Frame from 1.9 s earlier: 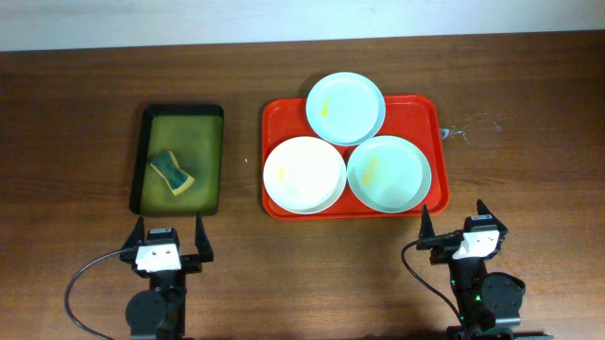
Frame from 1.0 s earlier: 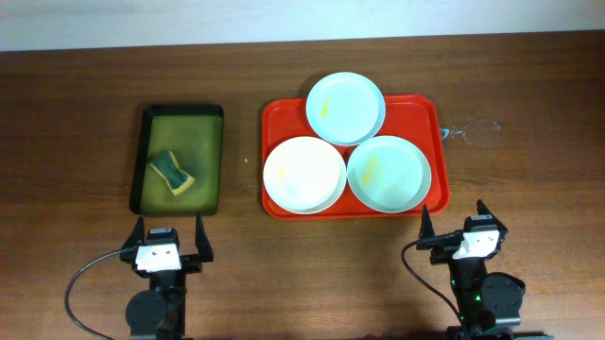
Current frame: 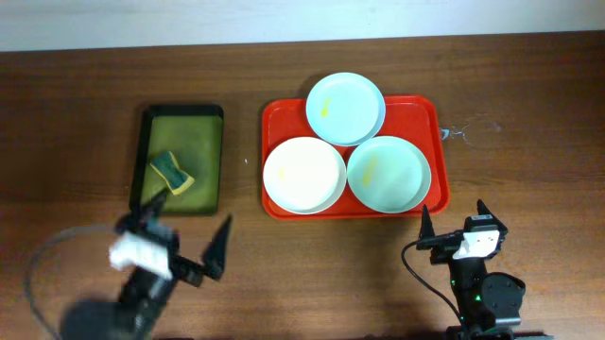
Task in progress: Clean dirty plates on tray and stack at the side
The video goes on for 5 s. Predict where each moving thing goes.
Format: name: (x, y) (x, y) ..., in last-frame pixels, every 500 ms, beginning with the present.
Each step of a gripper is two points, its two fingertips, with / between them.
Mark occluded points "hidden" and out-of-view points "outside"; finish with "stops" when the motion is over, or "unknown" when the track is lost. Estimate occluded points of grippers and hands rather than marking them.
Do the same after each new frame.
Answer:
green and yellow sponge: (172, 173) (172, 173) (172, 173) (172, 173) (175, 174) (176, 179) (164, 174) (181, 169) (182, 171) (178, 168) (164, 136)
robot's left gripper: (168, 189)/(226, 215) (149, 142)/(200, 135) (151, 174)/(189, 152) (157, 177)/(176, 165) (158, 190)/(188, 171) (184, 187)/(186, 185) (165, 191)/(182, 180) (186, 178)/(206, 159) (172, 177)/(185, 163) (176, 172)/(176, 171) (155, 127)/(155, 127)

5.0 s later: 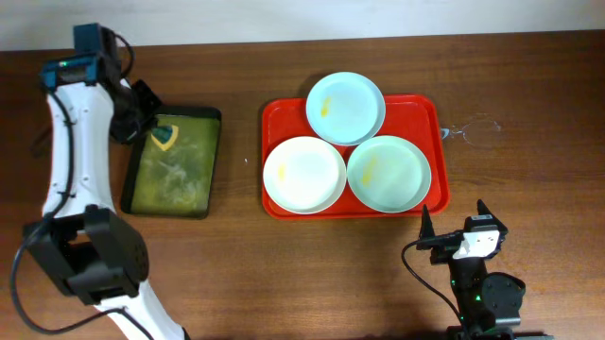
green and yellow sponge: (164, 136) (175, 136) (271, 146) (294, 171) (302, 177) (303, 174) (311, 176) (314, 175) (312, 181) (300, 184) (313, 182)
light green plate: (389, 174) (389, 174) (389, 174) (389, 174) (389, 174) (392, 174) (399, 173) stops
robot's left gripper: (155, 127)/(155, 127) (170, 123)/(170, 123) (269, 128)/(269, 128) (306, 164)/(306, 164) (237, 150)/(277, 141) (228, 155)/(268, 146) (280, 171)/(298, 169) (287, 170)/(308, 166) (312, 178)/(313, 177) (295, 180)/(295, 180) (311, 173)/(311, 173)
robot's right gripper: (428, 207)/(479, 203) (428, 207)/(479, 203) (397, 220)/(438, 204) (431, 171)/(485, 166) (380, 115)/(412, 114) (326, 162)/(345, 158) (348, 174)/(353, 174) stops

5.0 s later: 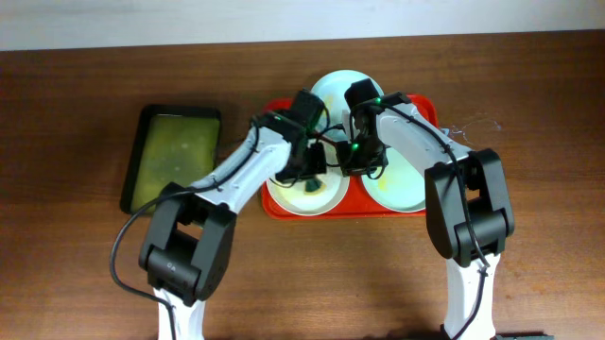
green and yellow sponge: (313, 182) (264, 189) (201, 182) (196, 183) (196, 183) (196, 183) (196, 180) (196, 178) (194, 175) (191, 173) (222, 164)
white plate: (308, 177) (312, 169) (330, 135) (312, 131) (301, 156) (417, 96) (455, 113) (478, 124) stops
light blue plate: (347, 107) (347, 107) hidden (347, 107) (347, 107) (347, 107) (347, 107) (342, 116) (328, 138) (315, 161) (307, 165)
robot's left gripper: (311, 173)/(311, 173) (257, 169)/(257, 169) (189, 173)/(189, 173) (189, 174)/(189, 174) (189, 173)/(189, 173) (189, 173)/(189, 173) (189, 170)/(189, 170) (190, 169)/(190, 169) (194, 171)/(194, 171) (181, 161)/(183, 160) (195, 143)/(195, 143)
robot's right gripper: (346, 174)/(352, 174) (350, 175)/(350, 175) (356, 111)/(356, 111) (332, 106)/(332, 106) (314, 149)/(314, 149) (495, 113)/(495, 113) (497, 102)/(512, 115) (374, 106)/(389, 107) (341, 159)/(341, 159) (352, 165)/(353, 164) (335, 167)/(348, 167)

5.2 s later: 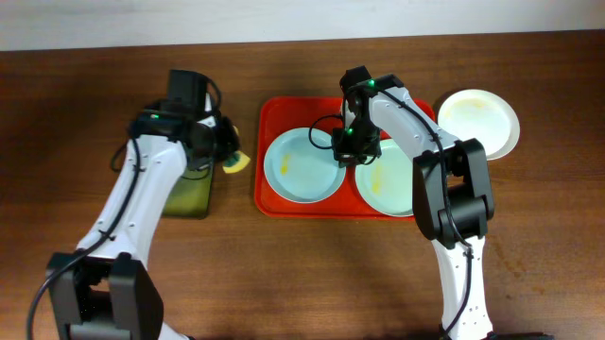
green and yellow sponge: (234, 161) (277, 173) (288, 175) (299, 173) (248, 157) (172, 180) (167, 191) (167, 191) (167, 189) (173, 179) (181, 175)
light blue plate: (304, 165) (304, 165) (304, 165) (304, 165) (313, 165) (317, 129) (368, 129) (455, 127) (479, 127) stops
light green plate: (397, 178) (397, 178) (397, 178) (397, 178) (397, 178) (397, 178) (397, 178) (397, 178) (389, 178) (373, 176) (352, 174)
robot's left gripper: (229, 149)/(229, 149) (269, 161)/(269, 161) (285, 164)/(285, 164) (298, 163)/(298, 163) (250, 144)/(250, 144) (154, 184)/(154, 184) (154, 184)/(154, 184) (154, 182)/(154, 182) (156, 180)/(156, 180) (158, 179)/(158, 179) (179, 166)/(179, 166)
robot's right gripper: (342, 167)/(342, 167) (342, 168)/(342, 168) (340, 168)/(347, 168) (342, 168)/(349, 168) (351, 164)/(352, 164) (333, 87)/(333, 87) (429, 93)/(430, 93) (512, 122)/(524, 130) (411, 166)/(433, 160) (406, 185)/(423, 187) (395, 173)/(400, 173)

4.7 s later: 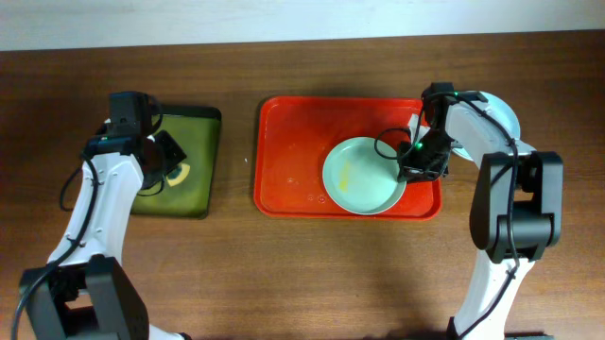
green and yellow sponge: (177, 173) (185, 176) (186, 178) (202, 151) (274, 160) (315, 168) (287, 156) (220, 167) (182, 175) stops
light green plate: (364, 176) (341, 173) (335, 171) (334, 170) (327, 168) (322, 166) (322, 166) (323, 162) (348, 135) (360, 119) (478, 116)
robot's left gripper: (167, 163)/(167, 163) (177, 172)/(182, 169) (171, 170)/(188, 162) (175, 161)/(175, 161) (290, 140)/(290, 140) (289, 156)/(289, 156) (284, 169)/(284, 169) (170, 152)/(170, 152) (136, 151)/(176, 123) stops
robot's right gripper: (400, 180)/(406, 181) (376, 171)/(381, 171) (369, 166)/(372, 166) (368, 165)/(370, 165) (360, 165)/(361, 165) (359, 165)/(360, 165) (359, 165)/(360, 165) (359, 166)/(360, 166) (388, 112)/(388, 112) (394, 96)/(394, 96) (536, 134)/(537, 134)

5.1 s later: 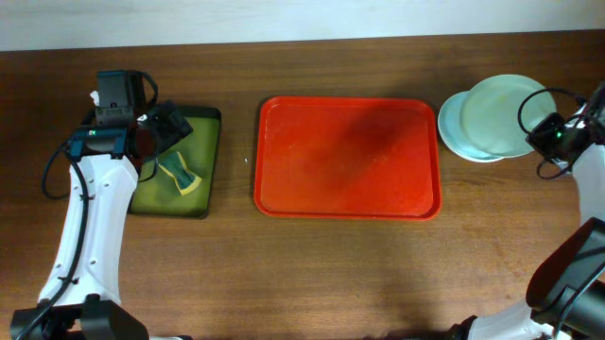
light green plate: (508, 115) (495, 127) (498, 127) (486, 125) (479, 125) stops
robot's left gripper: (136, 151)/(176, 123) (136, 151)/(176, 123) (136, 151)/(176, 123) (136, 151)/(176, 123) (136, 151)/(176, 123) (136, 151)/(176, 123) (136, 151)/(176, 123) (136, 151)/(176, 123) (136, 151)/(176, 123) (118, 173)/(162, 143) (116, 236)/(169, 217)
robot's right gripper: (545, 139)/(545, 139) (509, 120)/(524, 134) (552, 154)/(552, 154) (542, 117)/(555, 126) (408, 232)/(460, 232) (419, 249)/(468, 254) (422, 211)/(466, 209) (428, 205)/(474, 204) stops

